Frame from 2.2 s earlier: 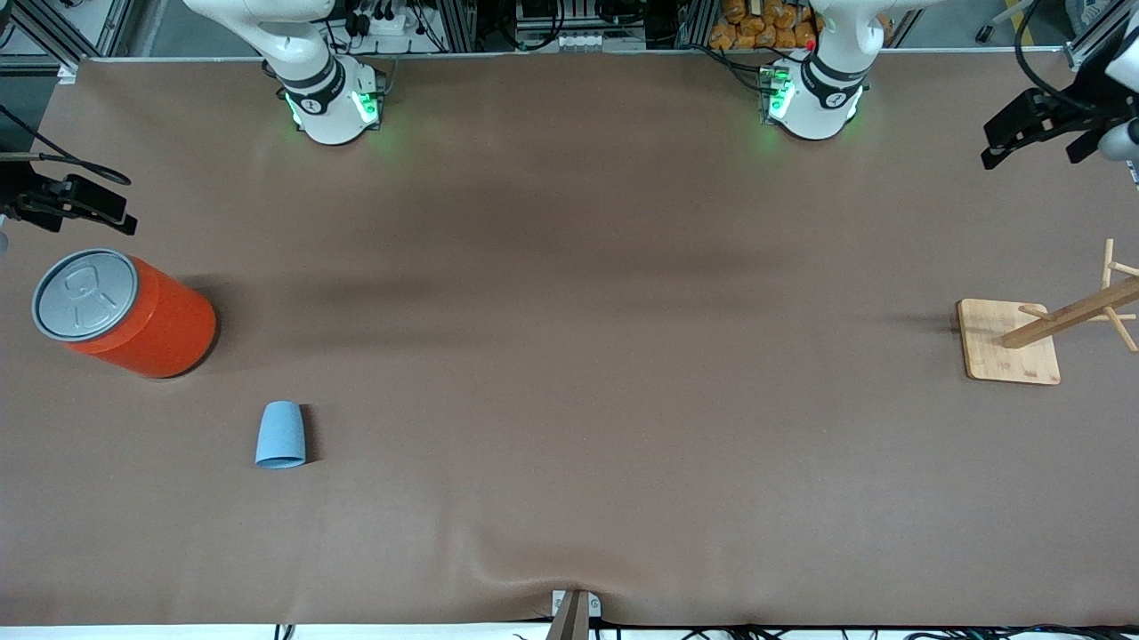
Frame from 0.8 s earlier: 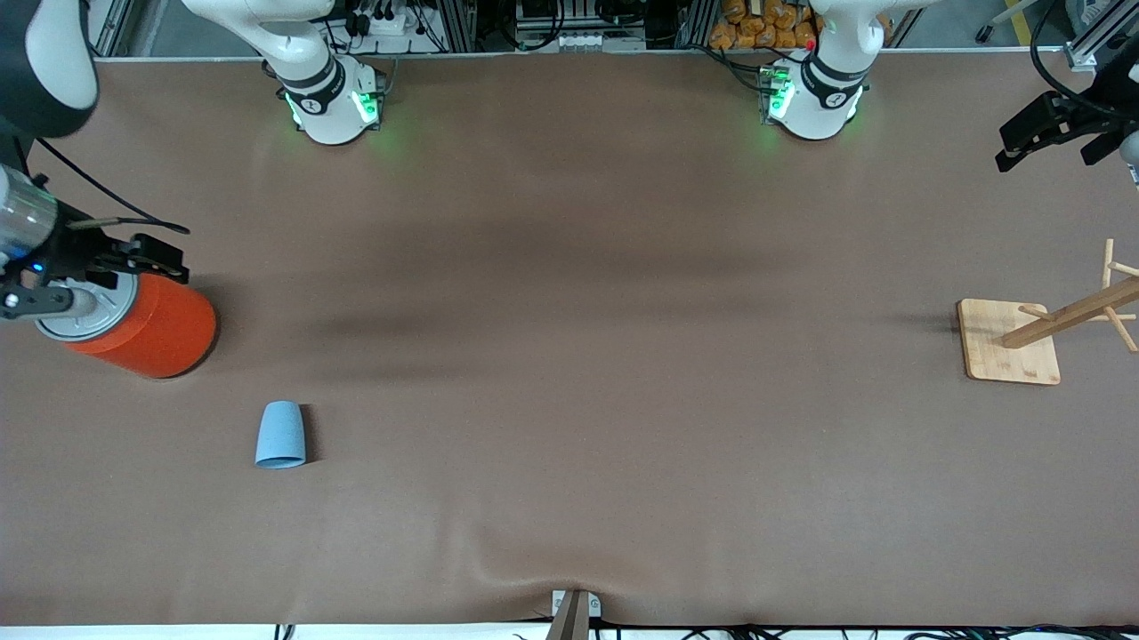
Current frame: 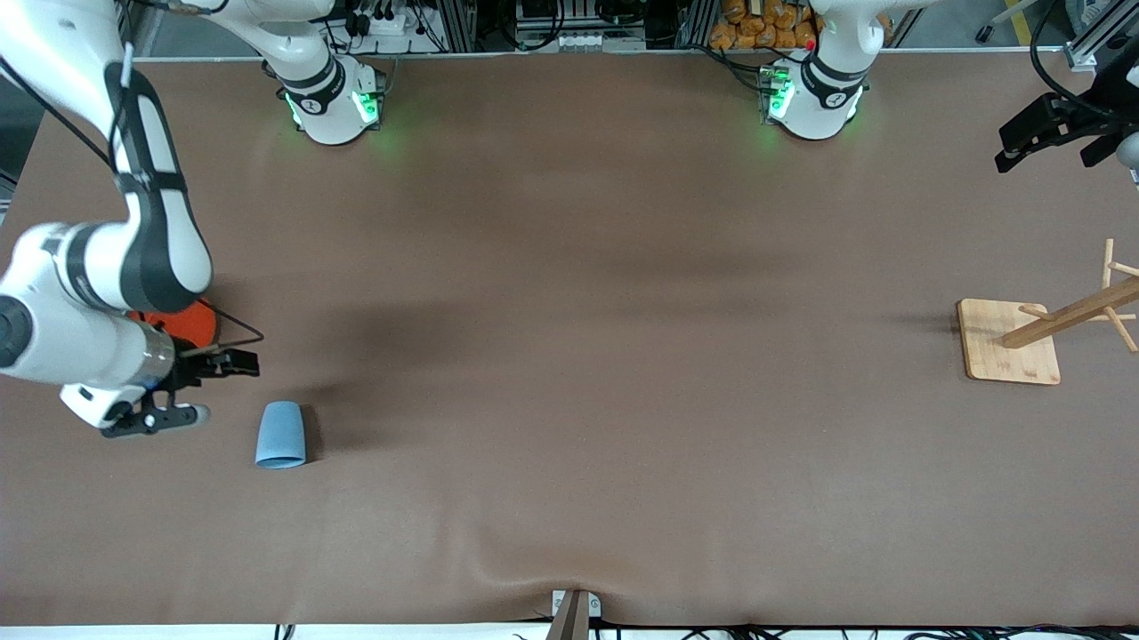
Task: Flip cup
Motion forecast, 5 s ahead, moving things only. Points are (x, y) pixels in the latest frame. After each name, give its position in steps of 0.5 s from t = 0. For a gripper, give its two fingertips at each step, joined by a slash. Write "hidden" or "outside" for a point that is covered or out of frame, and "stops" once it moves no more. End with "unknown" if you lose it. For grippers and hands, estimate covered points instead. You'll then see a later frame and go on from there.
light blue cup: (281, 436) (281, 436) (281, 436) (281, 436) (281, 437) (278, 446) (286, 462) (352, 446) (476, 386) (542, 334) (555, 318)
robot's right gripper: (200, 380)/(254, 371) (246, 425)/(294, 418) (253, 435)/(300, 429) (258, 438)/(304, 432) (260, 440)/(306, 435) (264, 444)/(302, 438) (254, 479)/(296, 460) (313, 463)/(349, 429) (463, 403)/(482, 362) (542, 350)/(550, 310) (552, 338)/(557, 301)

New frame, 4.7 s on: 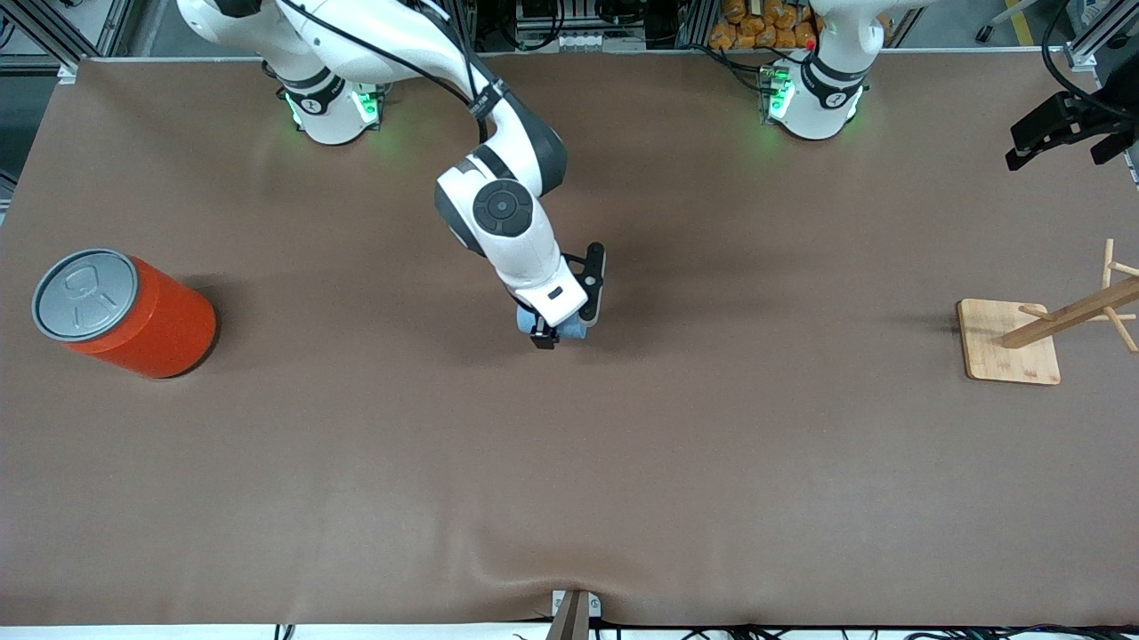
light blue cup: (552, 320) (557, 317) (585, 324) (598, 332) stops
robot's left gripper: (1012, 165)/(1091, 158) (1012, 165)/(1091, 158) (1012, 165)/(1091, 158) (1012, 165)/(1091, 158) (1004, 165)/(1081, 160) (959, 195)/(1029, 194) (908, 245)/(971, 249) (884, 267)/(943, 273) (852, 283)/(904, 288) (781, 309)/(821, 312) (719, 322)/(753, 320)
robot's right gripper: (552, 340)/(558, 301) (556, 339)/(560, 301) (564, 342)/(563, 303) (563, 343)/(562, 304) (562, 345)/(561, 303) (543, 333)/(553, 288) (483, 371)/(514, 332) (368, 432)/(412, 400) (275, 448)/(327, 431) (238, 445)/(291, 433) (218, 410)/(273, 399)

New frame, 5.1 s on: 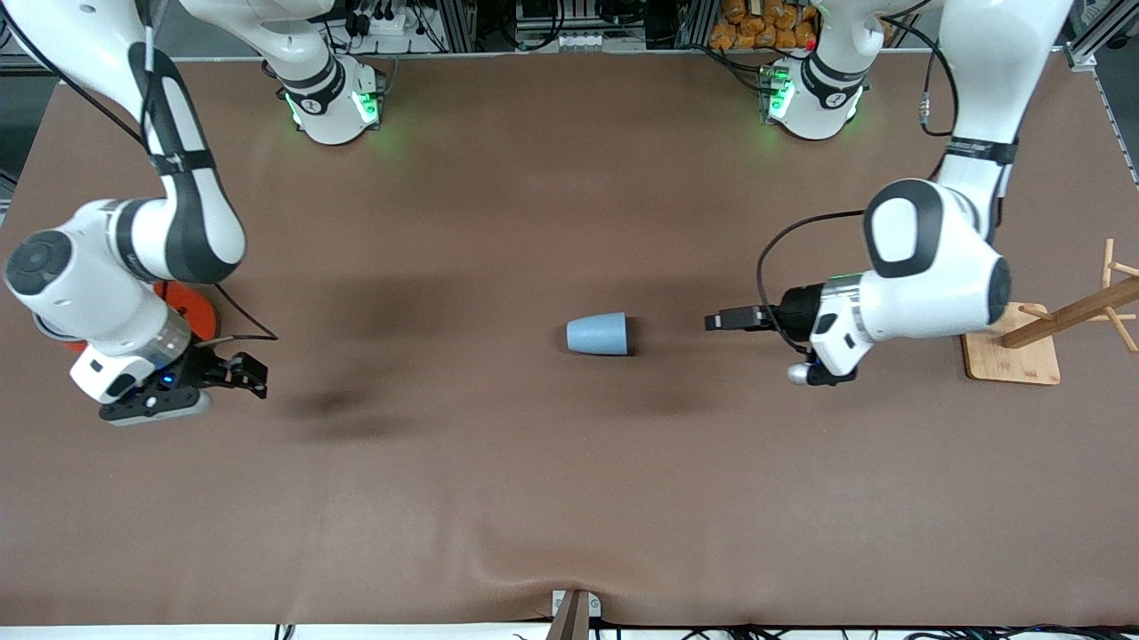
light blue cup: (598, 334) (598, 334) (598, 334) (598, 334) (598, 334) (594, 337) (589, 340) (587, 338) (589, 329) (602, 311) hidden
robot's left gripper: (708, 324)/(743, 324) (677, 325)/(703, 327) (651, 322)/(667, 328) (635, 325)/(646, 331) (624, 326)/(633, 329) (611, 330)/(615, 332) (601, 334)/(602, 335) (593, 339)/(594, 339) (583, 330)/(584, 329) (591, 307)/(594, 306) (584, 300)/(587, 299)
robot's right gripper: (206, 404)/(262, 394) (173, 341)/(231, 334) (110, 265)/(175, 268) (17, 234)/(91, 242) (28, 234)/(103, 239) (44, 229)/(118, 237) (28, 227)/(103, 236) (25, 239)/(101, 248) (23, 244)/(99, 253) (44, 246)/(116, 252) (47, 245)/(117, 250)

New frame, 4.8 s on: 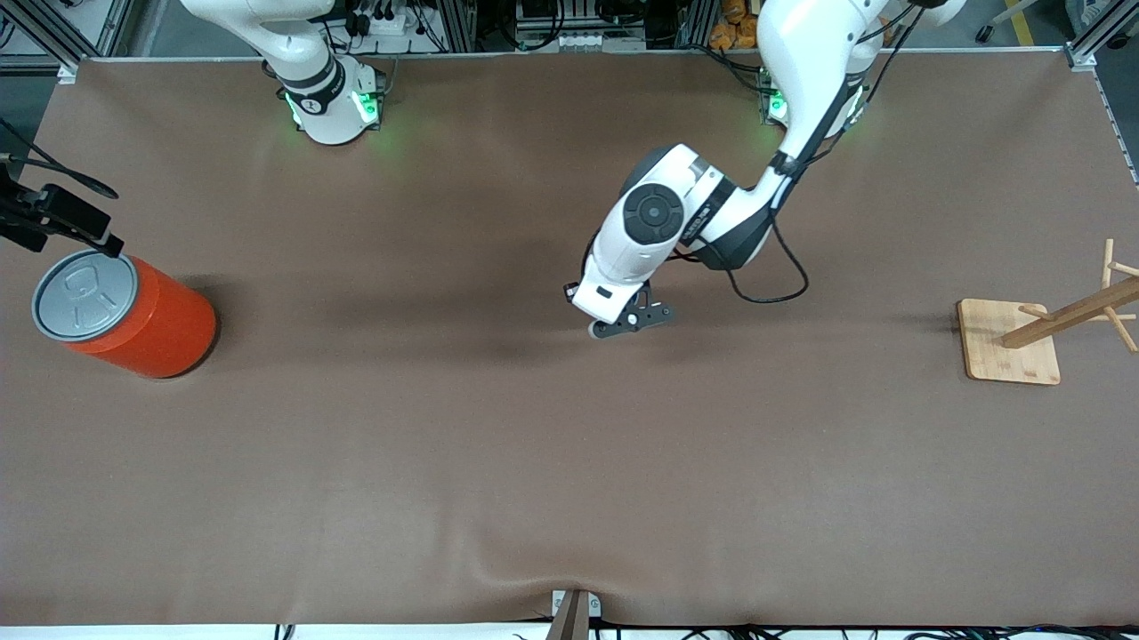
light blue cup: hidden hidden hidden hidden (881, 350) (863, 355) (844, 357) stops
robot's left gripper: (591, 299)/(593, 299) (574, 297)/(576, 296) (637, 303)/(640, 302) (756, 327)/(758, 326) (867, 358)/(870, 357) (848, 363)/(851, 362) (832, 371)/(851, 364) (913, 359)/(970, 338) (1006, 305)/(1079, 287) (996, 249)/(1072, 234) (956, 201)/(1032, 191)

